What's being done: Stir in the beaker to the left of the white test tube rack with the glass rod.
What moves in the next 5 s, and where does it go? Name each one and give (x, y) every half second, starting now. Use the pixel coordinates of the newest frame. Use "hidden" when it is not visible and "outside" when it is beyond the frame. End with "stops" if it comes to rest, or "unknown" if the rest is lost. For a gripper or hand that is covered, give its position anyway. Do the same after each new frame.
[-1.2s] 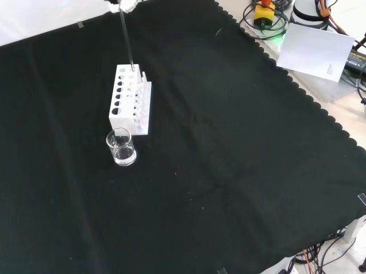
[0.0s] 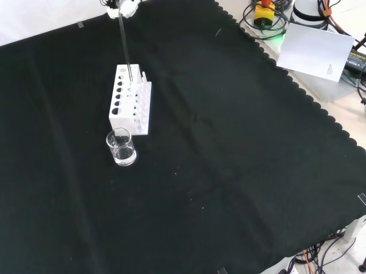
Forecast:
glass rod: (124, 40) (119, 52) (114, 65) (110, 78) (109, 91) (104, 103) (102, 110) (104, 111) (113, 113) (113, 116) (105, 117)
robot's hand: (119, 18) (112, 21) (108, 35) (108, 56) (105, 71) (97, 84) (94, 93) (92, 94) (107, 94) (117, 102) (101, 97)

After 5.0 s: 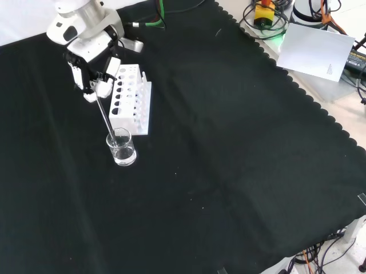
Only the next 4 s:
glass rod: (105, 117) (109, 110) (117, 114) (116, 113) (115, 111) (116, 112) (115, 119) (107, 122) (101, 115)
robot's hand: (101, 97) (100, 87) (114, 92) (107, 103) (102, 97) (113, 89) (113, 99) (102, 104) (94, 89)

